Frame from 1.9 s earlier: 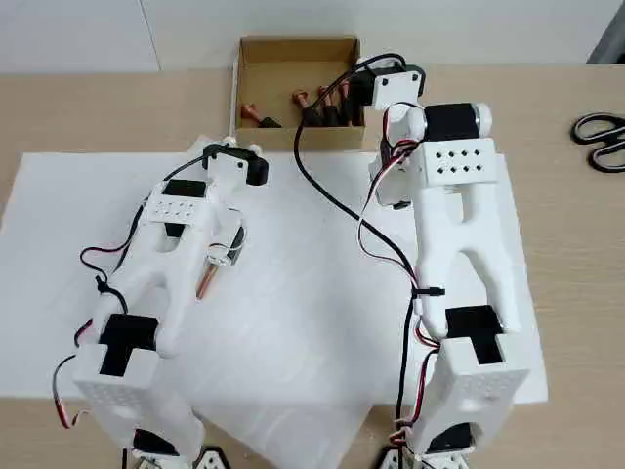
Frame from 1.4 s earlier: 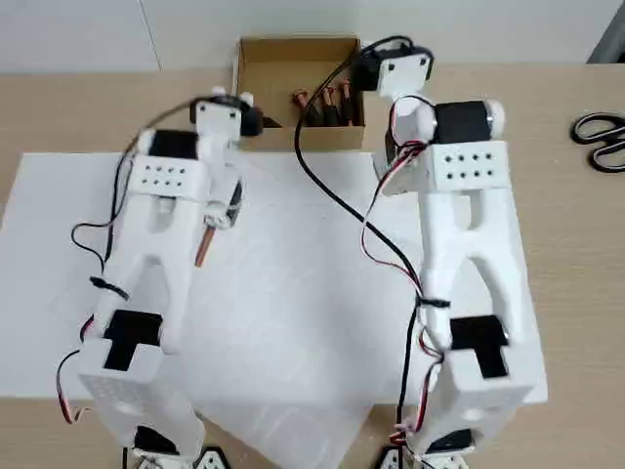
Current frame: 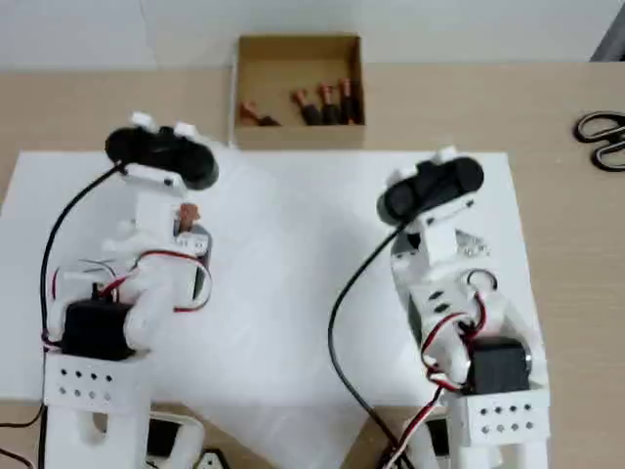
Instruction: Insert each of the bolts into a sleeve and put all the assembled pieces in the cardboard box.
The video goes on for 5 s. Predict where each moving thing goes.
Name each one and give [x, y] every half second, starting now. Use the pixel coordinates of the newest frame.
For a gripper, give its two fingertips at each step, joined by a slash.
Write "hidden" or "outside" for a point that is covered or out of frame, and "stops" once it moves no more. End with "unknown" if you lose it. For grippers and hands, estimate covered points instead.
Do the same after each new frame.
black sleeve: [414, 242] [410, 259] hidden hidden hidden hidden hidden hidden hidden [387, 279] [386, 263]
left gripper: [181, 224]/[197, 226] [182, 228]/[199, 230] [183, 230]/[200, 232] [184, 231]/[201, 233] [185, 231]/[201, 233] [186, 232]/[202, 234] [186, 232]/[202, 234] [186, 232]/[202, 234] [185, 232]/[201, 234] [182, 234]/[199, 235] [181, 236]/[198, 236]
right gripper: [402, 236]/[426, 230] [394, 262]/[417, 254] [382, 280]/[405, 271] [371, 288]/[392, 278] [371, 288]/[392, 278] [370, 288]/[392, 278] [370, 288]/[392, 278] [370, 288]/[392, 278] [372, 285]/[394, 275] [376, 271]/[398, 261] [376, 257]/[398, 247]

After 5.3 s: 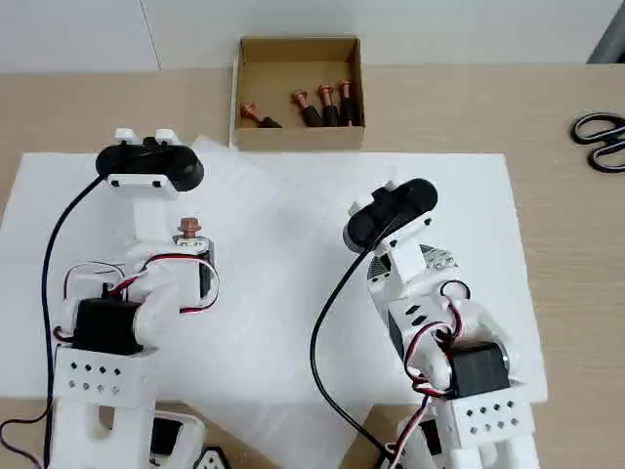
copper bolt: [195, 252] [195, 252] [195, 252] [195, 252] [195, 252] [195, 252] [195, 252] [194, 229] [211, 196] [239, 168] [267, 177]
black sleeve: [385, 264] [385, 264] [385, 264] [385, 264] [384, 264] [386, 263] [387, 240] [370, 220] hidden hidden hidden
left gripper: [181, 236]/[198, 236] [181, 236]/[198, 236] [181, 236]/[198, 236] [181, 236]/[198, 236] [181, 236]/[198, 236] [181, 236]/[198, 236] [181, 236]/[198, 236] [178, 212]/[196, 209] [193, 177]/[212, 172] [220, 146]/[240, 141] [249, 155]/[270, 150]
right gripper: [375, 257]/[397, 246] [375, 257]/[397, 246] [375, 257]/[397, 246] [375, 257]/[397, 246] [374, 257]/[397, 246] [376, 256]/[398, 246] [377, 237]/[400, 226] [358, 218]/[381, 207] [341, 226]/[364, 215] [335, 246]/[357, 235] [319, 251]/[341, 240]

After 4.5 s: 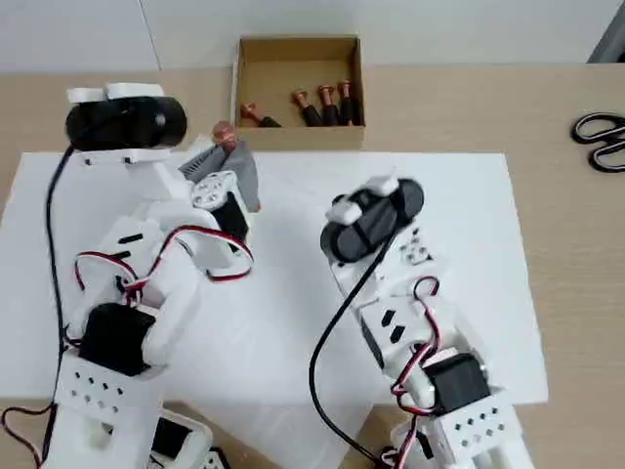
copper bolt: [239, 168] [267, 177] [290, 186] [297, 200] [303, 214] [311, 234] [316, 253] [316, 260] hidden hidden hidden
black sleeve: hidden hidden hidden hidden hidden hidden hidden hidden [319, 151] [298, 87] [294, 105]
left gripper: [220, 146]/[240, 141] [249, 155]/[270, 150] [274, 165]/[294, 160] [281, 180]/[302, 176] [289, 194]/[309, 191] [298, 214]/[318, 213] [257, 217]/[296, 224] [164, 210]/[230, 222] [128, 227]/[193, 233] [127, 230]/[192, 235] [123, 236]/[189, 239]
right gripper: [335, 246]/[357, 235] [319, 251]/[341, 240] [306, 254]/[327, 243] [305, 254]/[327, 243] [305, 254]/[326, 243] [305, 254]/[327, 243] [306, 254]/[327, 243] [310, 231]/[331, 221] [305, 149]/[325, 141] [287, 86]/[305, 79] [294, 97]/[321, 92]

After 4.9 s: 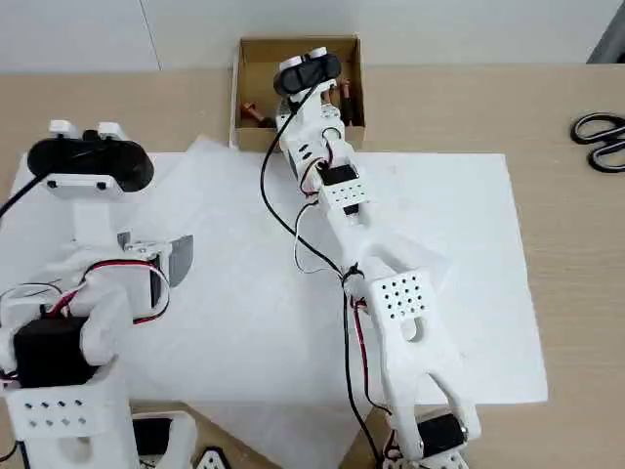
black sleeve: [295, 105] [291, 108] [286, 112] [282, 115] stops
left gripper: [128, 232]/[192, 235] [104, 253]/[178, 254] [80, 275]/[163, 273] [56, 297]/[148, 292] [81, 262]/[162, 257] [113, 242]/[181, 239] [138, 257]/[200, 257] [150, 274]/[209, 277] [156, 284]/[214, 287] stops
right gripper: [282, 103]/[301, 96] [342, 76]/[404, 75] [401, 50]/[507, 55] [461, 23]/[610, 34] [437, 169]/[555, 178] [412, 273]/[502, 273] [396, 282]/[487, 277] [384, 293]/[471, 287] [378, 311]/[457, 305] [376, 320]/[451, 312] [375, 320]/[451, 312]

